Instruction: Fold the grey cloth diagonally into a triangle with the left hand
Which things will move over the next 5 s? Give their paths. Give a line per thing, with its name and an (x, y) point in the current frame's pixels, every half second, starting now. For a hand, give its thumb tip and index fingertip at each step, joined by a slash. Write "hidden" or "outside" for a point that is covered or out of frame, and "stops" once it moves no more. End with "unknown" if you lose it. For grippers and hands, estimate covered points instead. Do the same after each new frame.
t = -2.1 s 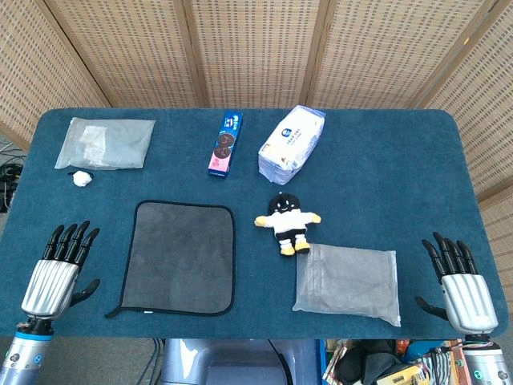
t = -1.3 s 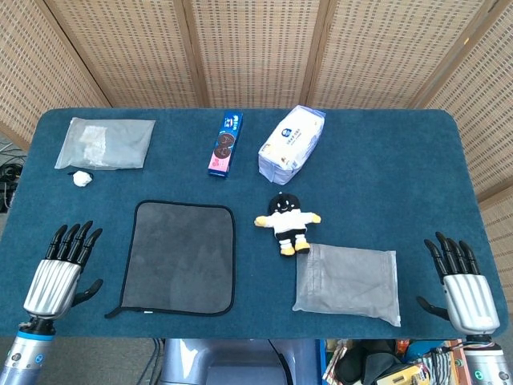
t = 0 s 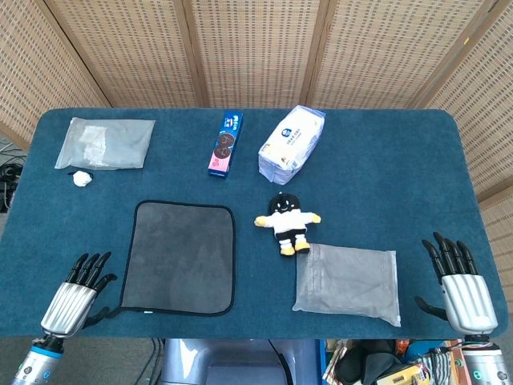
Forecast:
left robot hand: (107, 309)/(115, 278) (119, 309)/(123, 280) (122, 309)/(131, 284) (125, 309)/(136, 283) (129, 308)/(140, 282) (132, 307)/(144, 282) (134, 304)/(145, 284) (135, 301)/(139, 292) (135, 297)/(139, 288) (142, 288)/(145, 279) (150, 273)/(154, 265)

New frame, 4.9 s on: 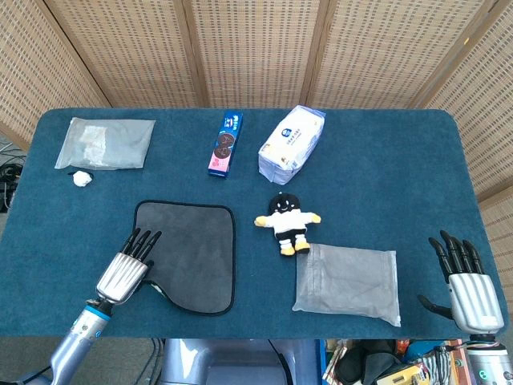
grey cloth with green underside: (184, 253) (187, 250) (191, 246) (196, 243) (198, 242) (199, 240) (200, 239) stops
left robot hand: (147, 278)/(151, 269) (161, 257)/(166, 249) (183, 239)/(188, 231) (202, 228)/(206, 220) (212, 224)/(216, 217) (219, 222)/(222, 215) (222, 221)/(225, 214) (221, 216)/(224, 210) (220, 217)/(224, 208) (222, 213)/(230, 193) (199, 231)/(212, 198)

